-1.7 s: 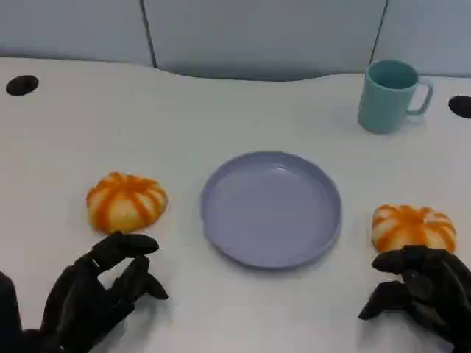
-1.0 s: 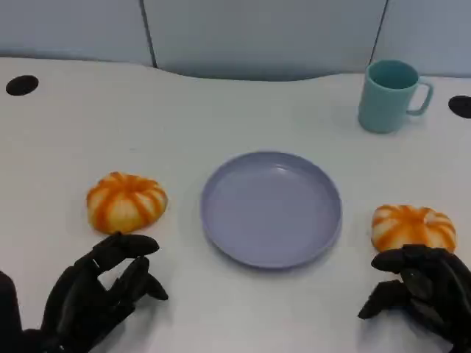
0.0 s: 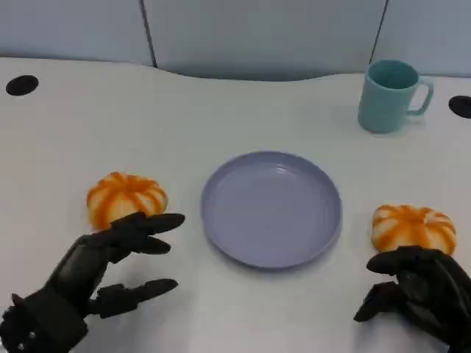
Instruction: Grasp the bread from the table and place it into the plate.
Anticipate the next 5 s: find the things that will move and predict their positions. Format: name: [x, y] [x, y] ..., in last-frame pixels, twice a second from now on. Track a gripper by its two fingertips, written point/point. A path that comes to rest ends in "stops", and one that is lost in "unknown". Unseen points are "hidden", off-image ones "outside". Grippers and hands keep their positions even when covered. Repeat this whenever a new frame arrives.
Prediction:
left gripper: [176, 284]/[183, 218] [152, 267]/[172, 181] [135, 248]/[160, 155] [126, 230]/[148, 141] [123, 227]/[144, 153] [122, 232]/[146, 171] [124, 238]/[145, 181] [127, 241]/[145, 186] [130, 240]/[146, 188] [130, 236]/[147, 189] [130, 233]/[149, 190]
right gripper: [355, 318]/[368, 265] [357, 319]/[368, 266] [356, 320]/[368, 267] [355, 322]/[368, 269] [354, 322]/[367, 269] [355, 323]/[368, 270] [358, 329]/[371, 276] [360, 337]/[375, 284] [362, 339]/[379, 286] [363, 341]/[380, 288] [364, 343]/[381, 290]

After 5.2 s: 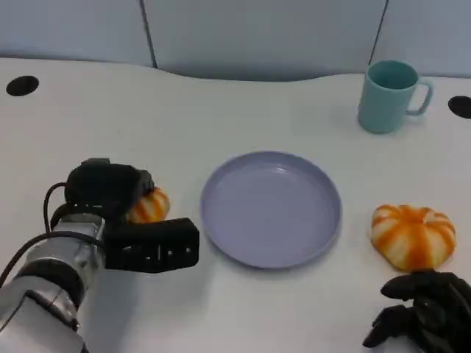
orange striped bread roll: [130, 204] [129, 204] [151, 171] [174, 138] [198, 116] [229, 140] [260, 163] [270, 186] [270, 200] [265, 204] [262, 210]
left gripper: [130, 232]/[149, 190] [133, 232]/[146, 193] [153, 202]/[168, 164] [173, 171]/[190, 134] [194, 152]/[213, 116] [220, 174]/[246, 138] [247, 196]/[278, 161] [256, 215]/[288, 183] [258, 225]/[292, 192] [257, 218]/[292, 174] [262, 202]/[286, 139]
right gripper: [364, 344]/[382, 291] [364, 344]/[381, 291] [362, 340]/[378, 287] [359, 336]/[375, 283] [356, 333]/[371, 280] [350, 335]/[365, 282] [343, 337]/[358, 284] stops

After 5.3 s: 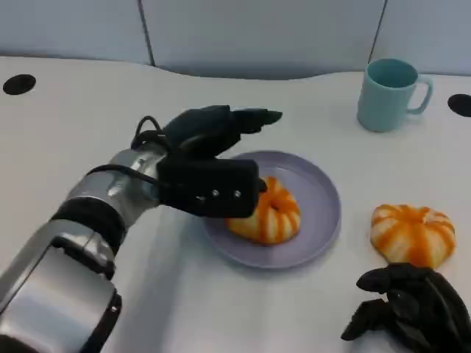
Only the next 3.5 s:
left gripper: [265, 187]/[280, 115] [233, 168]/[238, 97] [212, 194]/[204, 133] [191, 219]/[170, 169] [175, 253]/[154, 206] [165, 285]/[151, 237] [166, 286]/[149, 238] [166, 287]/[148, 240]
right gripper: [343, 338]/[358, 284] [345, 335]/[361, 282] [345, 332]/[360, 279] [345, 329]/[360, 276] [344, 328]/[360, 275] [346, 328]/[360, 275] [352, 326]/[366, 273] [358, 324]/[372, 272]

